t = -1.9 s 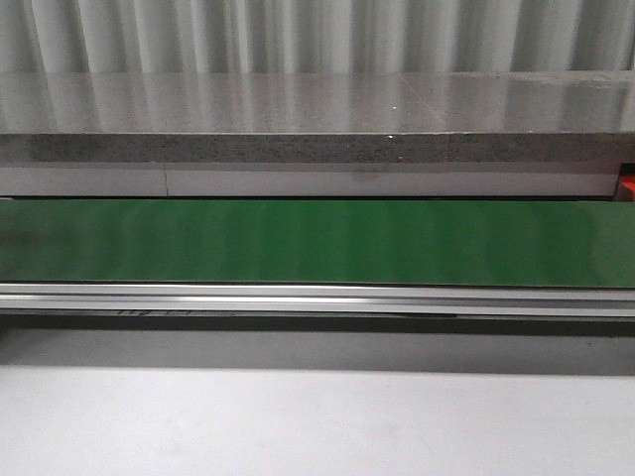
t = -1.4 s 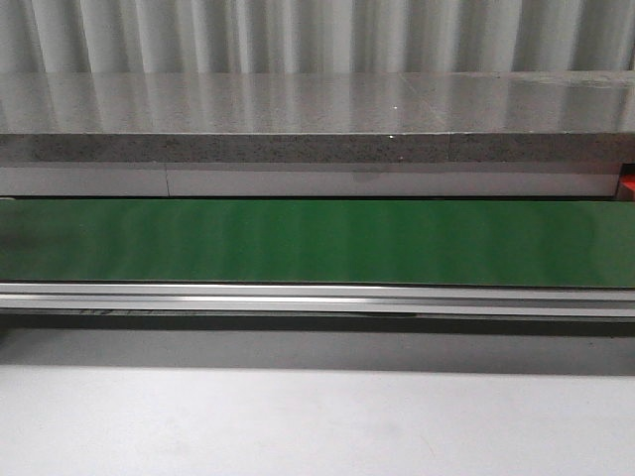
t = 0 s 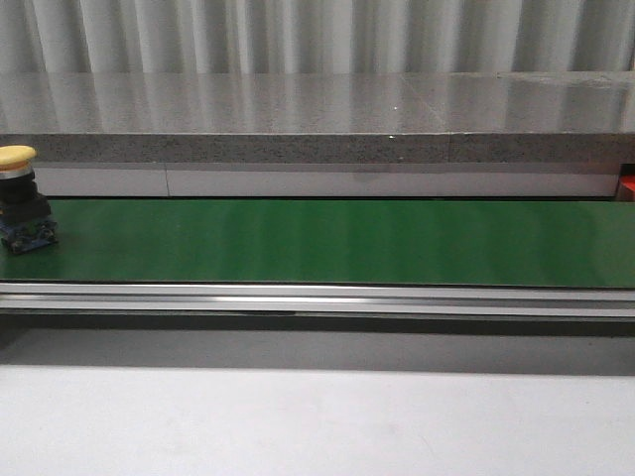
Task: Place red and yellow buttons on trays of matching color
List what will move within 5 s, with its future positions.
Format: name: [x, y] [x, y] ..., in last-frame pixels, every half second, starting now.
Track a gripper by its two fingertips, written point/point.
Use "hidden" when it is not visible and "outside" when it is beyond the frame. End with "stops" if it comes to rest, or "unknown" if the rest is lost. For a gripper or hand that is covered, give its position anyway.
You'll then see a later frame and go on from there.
yellow push button: [20, 200] [54, 200] [90, 200] [129, 200] [166, 200] [204, 200] [243, 200] [283, 200] [323, 201] [362, 201] [402, 201]
red push button: hidden hidden hidden hidden hidden hidden hidden hidden [5, 205] [28, 200] [63, 200]

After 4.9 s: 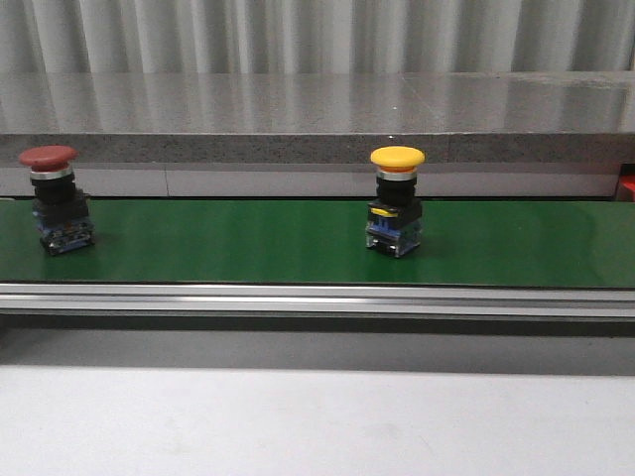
yellow push button: [396, 201] [434, 201] [458, 201] hidden hidden hidden hidden hidden hidden hidden hidden
red push button: [58, 200] [93, 200] [132, 200] [171, 201] [211, 201] [249, 201] [288, 201] [326, 201] [364, 201] [402, 201] [443, 202]
robot's right gripper: outside outside outside [522, 153]/[581, 155] [523, 180]/[557, 180] outside outside outside outside [600, 102]/outside [441, 164]/[492, 158]

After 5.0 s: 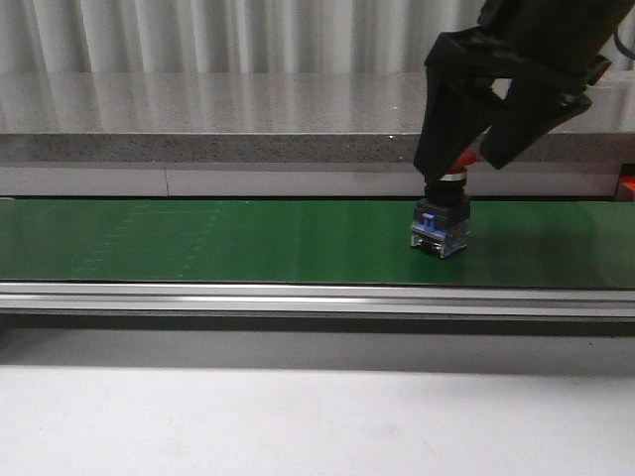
red push button: [443, 202] [492, 185] hidden hidden hidden hidden hidden hidden hidden hidden hidden
robot's right gripper: [440, 165]/[491, 159] [471, 168]/[500, 165] outside outside outside outside outside outside stops

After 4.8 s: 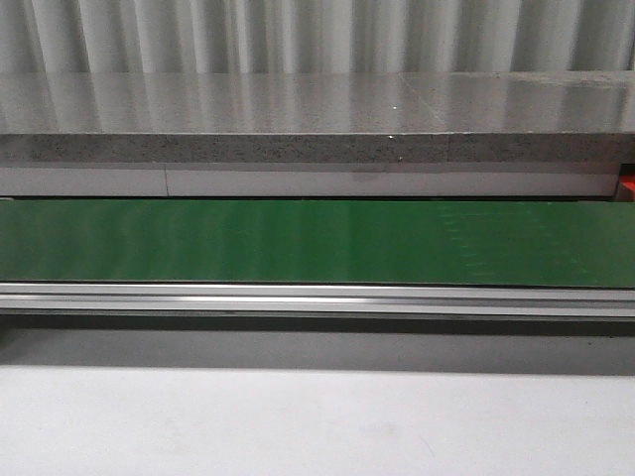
yellow push button: hidden hidden hidden hidden hidden hidden hidden [0, 234] [14, 229] [38, 219] [61, 210]

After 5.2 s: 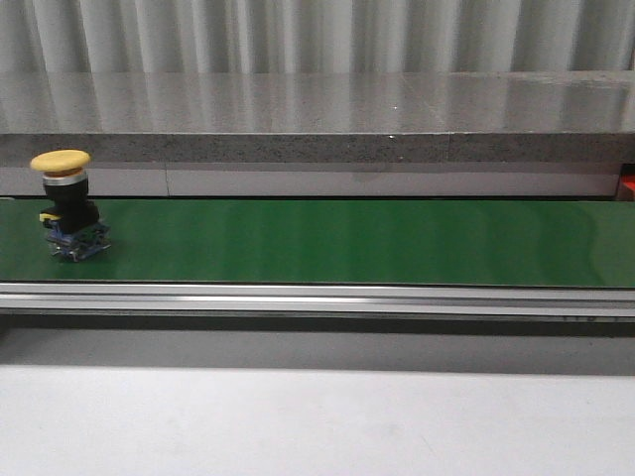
yellow push button: [70, 206] [112, 206] [154, 206] [196, 206] [236, 206] [275, 207] [314, 207] [353, 207] [394, 207] [435, 208] [460, 208]
red push button: hidden hidden hidden hidden hidden [2, 204] [19, 199] [51, 199] [89, 199] [126, 199] [149, 199]
robot's right gripper: outside outside outside outside outside outside outside outside outside [484, 148]/[532, 144] [463, 194]/[491, 190]

